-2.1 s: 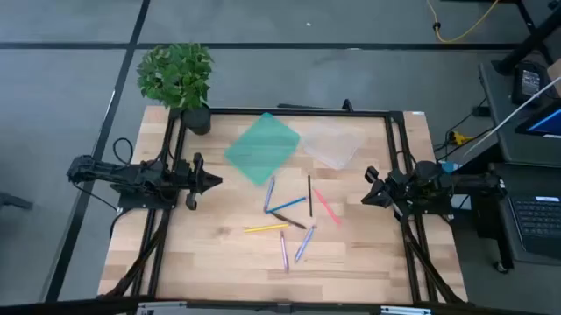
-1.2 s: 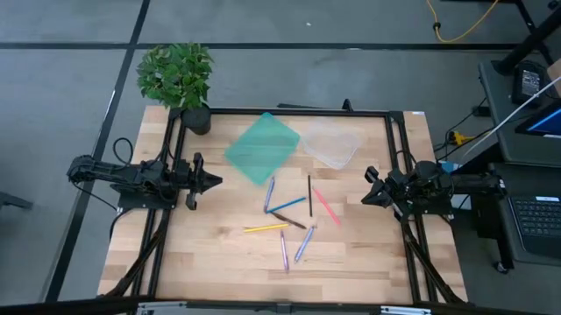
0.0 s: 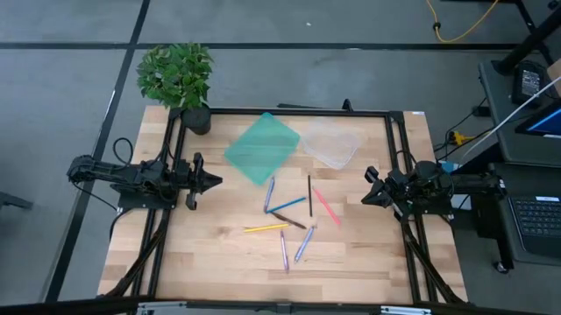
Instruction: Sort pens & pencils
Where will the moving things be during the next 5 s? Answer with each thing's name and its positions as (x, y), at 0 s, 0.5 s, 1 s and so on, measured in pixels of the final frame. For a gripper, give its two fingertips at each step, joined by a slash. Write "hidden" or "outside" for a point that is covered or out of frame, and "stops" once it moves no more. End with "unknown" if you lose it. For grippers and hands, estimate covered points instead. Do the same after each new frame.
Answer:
robot's left gripper: (223, 180)/(223, 181) (223, 180)/(223, 181) (223, 180)/(223, 181) (223, 179)/(223, 181) (223, 180)/(222, 182) (230, 182)/(230, 183) (258, 183)/(258, 183) (268, 183)/(268, 183) (272, 185)/(272, 185) stops
robot's right gripper: (363, 203)/(362, 201) (363, 203)/(362, 201) (363, 202)/(362, 201) (363, 203)/(362, 202) (361, 206)/(360, 204) (353, 189)/(353, 188) (345, 189)/(345, 189) (329, 195)/(328, 195) (310, 193)/(310, 192) (300, 179)/(300, 178) (299, 177)/(299, 176)

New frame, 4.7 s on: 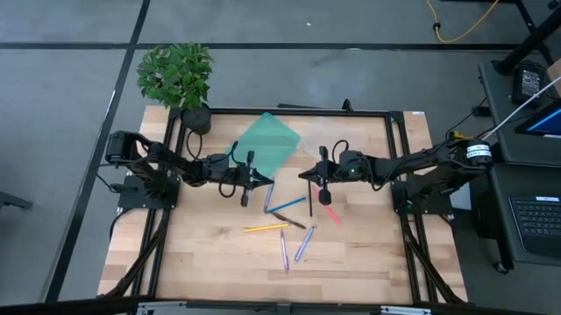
robot's right gripper: (299, 177)/(299, 176) (300, 176)/(300, 175) (302, 176)/(302, 175) (300, 177)/(303, 166) (310, 185)/(314, 173) (317, 190)/(323, 182) (322, 199)/(328, 191) (327, 202)/(334, 194) (326, 209)/(333, 201) (324, 212)/(331, 204) (324, 213)/(331, 205)

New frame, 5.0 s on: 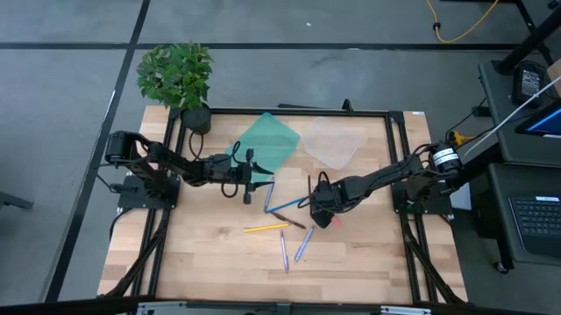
pink pencil: (327, 207) (327, 207) (327, 207) (327, 207) (326, 206) (323, 206) (317, 209) stops
robot's right gripper: (324, 213)/(331, 205) (324, 214)/(332, 207) (326, 213)/(328, 211) (327, 212)/(328, 211) (327, 210)/(327, 210) (324, 205)/(324, 205) (320, 206)/(321, 206) (315, 212)/(318, 207) (315, 219)/(319, 213) (316, 219)/(320, 213) (320, 213)/(324, 206)

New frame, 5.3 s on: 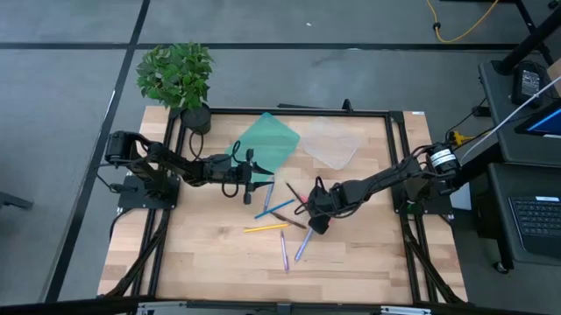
pink pencil: (315, 210) (316, 207) (316, 207) (316, 206) (316, 206) (313, 201) (303, 201) (297, 202) stops
robot's left gripper: (275, 175)/(274, 182) (275, 175)/(274, 182) (275, 174)/(274, 182) (275, 174)/(274, 182) (275, 174)/(274, 182) (275, 174)/(274, 182) (275, 174)/(275, 182) (276, 182)/(274, 189) (284, 188)/(282, 196) (287, 193)/(285, 200) (293, 197)/(291, 204)
robot's right gripper: (319, 211)/(323, 205) (315, 208)/(319, 202) (315, 207)/(317, 204) (315, 206)/(316, 205) (315, 206)/(315, 205) (310, 203)/(310, 202) (305, 191)/(305, 191) (304, 189)/(304, 189) (311, 178)/(313, 174) (328, 159)/(330, 157) (335, 155)/(336, 154)

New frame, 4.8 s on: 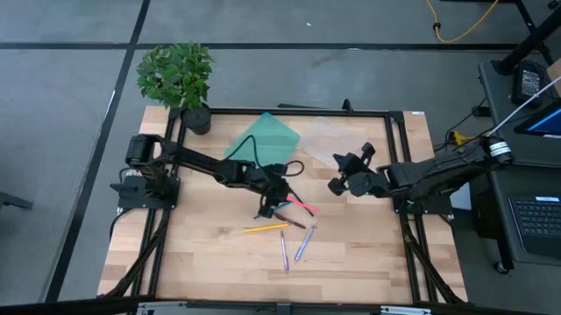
pink pencil: (298, 202) (298, 202) (298, 202) (298, 202) (298, 202) (299, 203) (300, 200) (303, 195) (291, 182) (272, 173) (265, 157)
black pencil: (299, 199) (299, 199) (299, 199) (299, 199) (299, 199) (312, 190) stops
robot's left gripper: (291, 194)/(289, 201) (296, 199)/(293, 205) (297, 200)/(294, 206) (298, 199)/(295, 206) (299, 201)/(296, 207) (298, 202)/(297, 204) (298, 199)/(297, 199) (301, 193)/(301, 193) (293, 180)/(293, 181) (274, 170)/(274, 171) (269, 162)/(269, 163)
robot's right gripper: (334, 156)/(334, 155) (336, 157)/(337, 156) (335, 159)/(335, 158) (334, 159)/(335, 158) (334, 160)/(335, 159) (334, 161)/(334, 160) (333, 162)/(334, 161) (333, 165)/(333, 165) (333, 173)/(334, 172) (330, 172)/(330, 171) (331, 168)/(331, 168)

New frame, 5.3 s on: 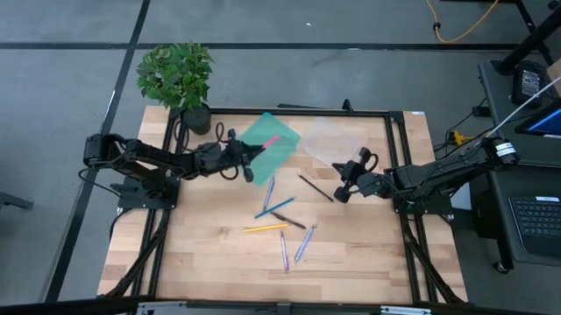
robot's left gripper: (265, 147)/(265, 148) (258, 136)/(259, 137) (264, 135)/(265, 136) (261, 144)/(262, 145) (260, 147)/(260, 148) (260, 147)/(261, 149) (267, 149)/(267, 151) (278, 165)/(278, 165) (278, 181)/(278, 181) (262, 193)/(262, 194) (262, 186)/(261, 191)
robot's right gripper: (332, 165)/(333, 164) (333, 160)/(334, 159) (334, 157)/(335, 156) (334, 158)/(334, 158) (334, 158)/(334, 158) (334, 158)/(334, 158) (334, 158)/(334, 157) (332, 163)/(334, 159) (328, 175)/(330, 169) (318, 184)/(320, 178) (313, 188)/(316, 178)

